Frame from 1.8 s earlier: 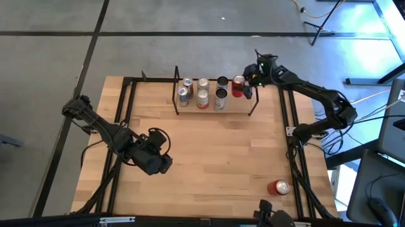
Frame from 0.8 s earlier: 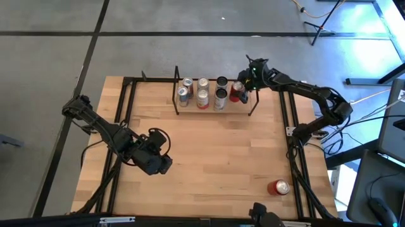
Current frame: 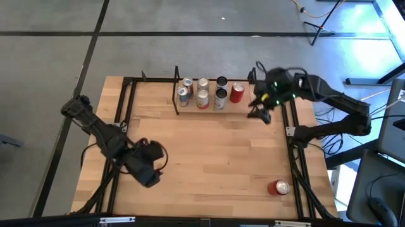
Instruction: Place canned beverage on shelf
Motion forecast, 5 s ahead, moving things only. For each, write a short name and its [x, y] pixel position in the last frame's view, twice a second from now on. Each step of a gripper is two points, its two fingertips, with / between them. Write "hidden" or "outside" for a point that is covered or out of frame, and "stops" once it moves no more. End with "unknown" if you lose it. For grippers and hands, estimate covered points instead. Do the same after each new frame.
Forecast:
red soda can: [278, 187] [278, 187] [278, 187] [278, 187] [278, 187] [278, 187] hidden hidden hidden hidden [246, 144]
robot's left gripper: [158, 158]/[163, 172] [153, 162]/[155, 178] stops
robot's right gripper: [246, 116]/[248, 106] [262, 159]/[268, 150] [280, 186]/[290, 177] [276, 191]/[287, 184] [275, 191]/[286, 185] [276, 189]/[283, 183] [264, 176]/[268, 168] [253, 162]/[255, 153] [252, 165]/[258, 150] [251, 165]/[258, 152] [251, 160]/[254, 150]

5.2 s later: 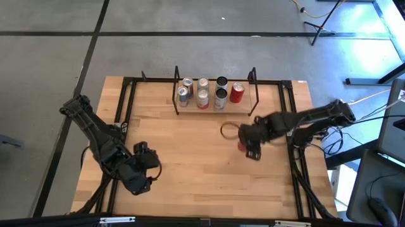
red soda can: [246, 144] [236, 107] [234, 99] stops
robot's left gripper: [155, 163]/[156, 179] [159, 156]/[162, 172] [161, 153]/[165, 168] [161, 155]/[164, 170] [162, 156]/[165, 171] [162, 156]/[165, 171] [161, 154]/[164, 169] [176, 133]/[176, 147] [188, 116]/[190, 122] [182, 113]/[182, 113] [174, 111]/[174, 112]
robot's right gripper: [248, 148]/[251, 138] [239, 111]/[242, 101] [235, 103]/[237, 94] [235, 108]/[238, 94] [237, 106]/[238, 93] [237, 106]/[238, 92] [235, 103]/[237, 89] [239, 108]/[242, 95] [255, 100]/[256, 96] [258, 101]/[258, 101] [254, 120]/[254, 120]

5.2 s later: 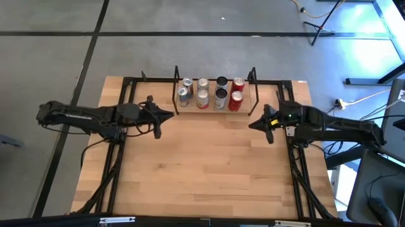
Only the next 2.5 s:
robot's left gripper: [174, 113]/[175, 114] [165, 119]/[165, 120] [160, 124]/[160, 125] stops

